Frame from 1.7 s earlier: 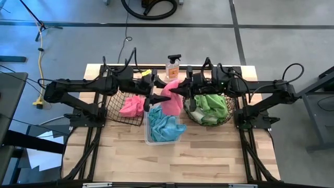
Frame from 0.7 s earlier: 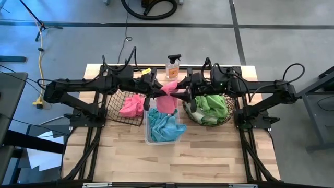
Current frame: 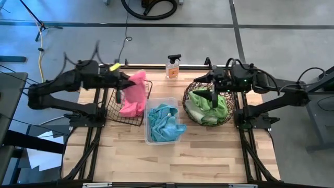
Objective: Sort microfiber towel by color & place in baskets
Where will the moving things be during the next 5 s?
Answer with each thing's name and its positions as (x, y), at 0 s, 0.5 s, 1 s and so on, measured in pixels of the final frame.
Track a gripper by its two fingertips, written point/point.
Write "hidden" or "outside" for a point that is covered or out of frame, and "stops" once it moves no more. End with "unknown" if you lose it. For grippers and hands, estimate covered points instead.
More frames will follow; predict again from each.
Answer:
pink microfiber towel: (135, 91) (124, 92) (125, 96) (127, 102) (127, 105) (127, 106) (128, 106) (129, 105) stops
robot's left gripper: (140, 81)/(140, 81) (128, 80)/(128, 80) (133, 90)/(133, 90) (132, 99)/(132, 99) (132, 104)/(132, 104) (132, 107)/(132, 107) (132, 105)/(131, 109) (133, 103)/(132, 110) (130, 101)/(129, 108) (133, 90)/(133, 98) (128, 64)/(129, 73)
robot's right gripper: (193, 92)/(194, 81) (193, 91)/(194, 80) (192, 88)/(194, 78) (187, 91)/(190, 82) (185, 94)/(188, 84) (185, 94)/(188, 84) (186, 93)/(189, 84) (186, 93)/(189, 84) (186, 93)/(189, 84) (186, 93)/(189, 83) (183, 87)/(186, 76)

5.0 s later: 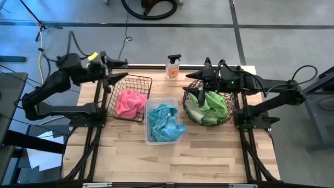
robot's left gripper: (128, 64)/(129, 73) (138, 87)/(138, 87) (135, 94)/(135, 94) (132, 98)/(132, 98) (134, 102)/(134, 102) (136, 103)/(136, 103) stops
robot's right gripper: (183, 87)/(186, 76) (196, 85)/(196, 84) (207, 83)/(207, 83) (200, 85)/(200, 85) (198, 91)/(198, 91) (215, 99)/(215, 99) (218, 104)/(218, 104) (214, 109)/(214, 109) (209, 114)/(209, 114) stops

